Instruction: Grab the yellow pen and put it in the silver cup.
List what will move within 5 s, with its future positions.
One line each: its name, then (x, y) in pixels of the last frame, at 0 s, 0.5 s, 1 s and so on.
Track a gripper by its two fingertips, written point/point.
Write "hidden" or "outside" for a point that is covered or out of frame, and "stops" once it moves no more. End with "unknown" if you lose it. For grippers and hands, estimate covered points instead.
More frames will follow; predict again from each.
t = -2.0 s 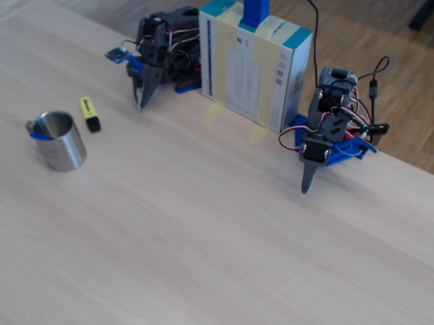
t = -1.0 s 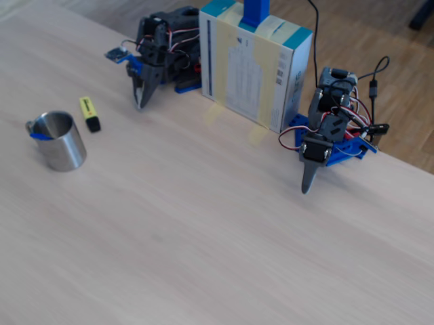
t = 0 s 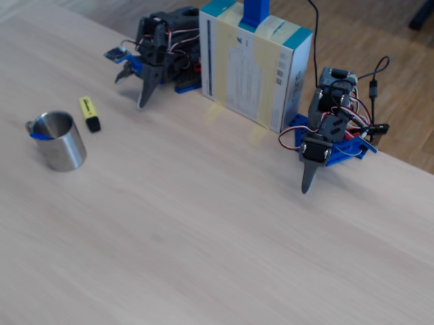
gripper: (135, 110)/(134, 100) (134, 106)/(132, 96) (128, 97)/(121, 85) (115, 92)/(103, 79) (113, 99)/(96, 85) (113, 110)/(92, 98) (114, 119)/(94, 107) (120, 123)/(100, 111) (122, 121)/(105, 108) (121, 117)/(105, 104) (116, 113)/(102, 99)

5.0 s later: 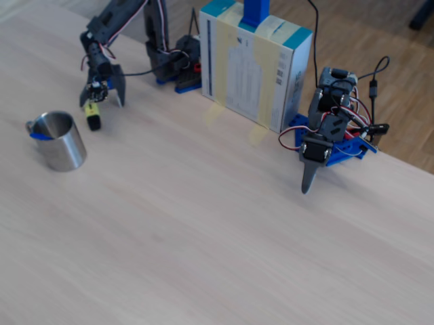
gripper: (116, 113)/(102, 99) (109, 107)/(98, 92) (100, 108)/(89, 93) (97, 111)/(83, 96) (99, 121)/(84, 107) (97, 123)/(82, 109) (97, 124)/(83, 111) (97, 124)/(88, 115) (97, 124)/(90, 117) (96, 124)/(91, 119) (99, 122)/(94, 118)

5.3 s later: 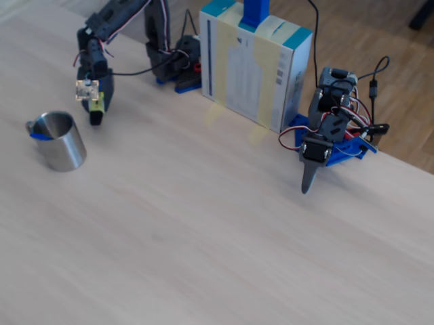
yellow highlighter pen: (97, 108) (99, 105) (101, 103) (104, 101) (99, 98) (79, 82) (62, 65) (51, 58) (42, 57) (35, 68) (34, 85)
gripper: (99, 119)/(94, 115) (99, 119)/(94, 114) (100, 113)/(96, 110) (105, 108)/(101, 107) (99, 102)/(96, 104) (78, 80)/(74, 85) (57, 59)/(53, 65) (42, 31)/(37, 36) (36, 42)/(31, 47) (28, 61)/(24, 65) (26, 77)/(22, 82)

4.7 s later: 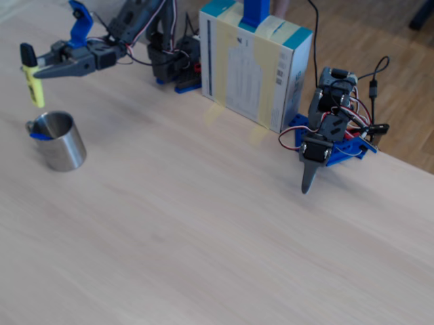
yellow highlighter pen: (33, 76) (35, 91) (38, 105) (42, 113) (46, 122) (48, 127) (50, 130) (51, 133) stops
gripper: (27, 69)/(23, 74) (27, 87)/(23, 91) (30, 102)/(28, 105) (35, 117)/(33, 119) (41, 130)/(40, 130) (43, 133)/(41, 134) (46, 133)/(42, 135) (48, 120)/(43, 123) (60, 100)/(56, 102) (76, 81)/(74, 82) (96, 87)/(92, 89)

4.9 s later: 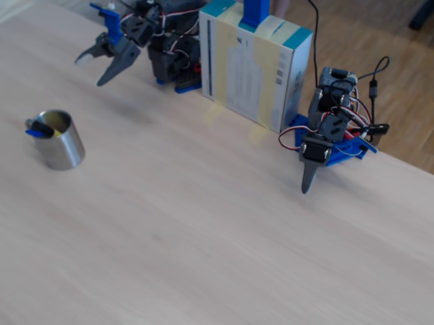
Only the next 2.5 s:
gripper: (91, 83)/(88, 85) (108, 103)/(104, 103) (123, 110)/(121, 105) (135, 111)/(134, 105) (135, 110)/(135, 110) (135, 110)/(135, 110)

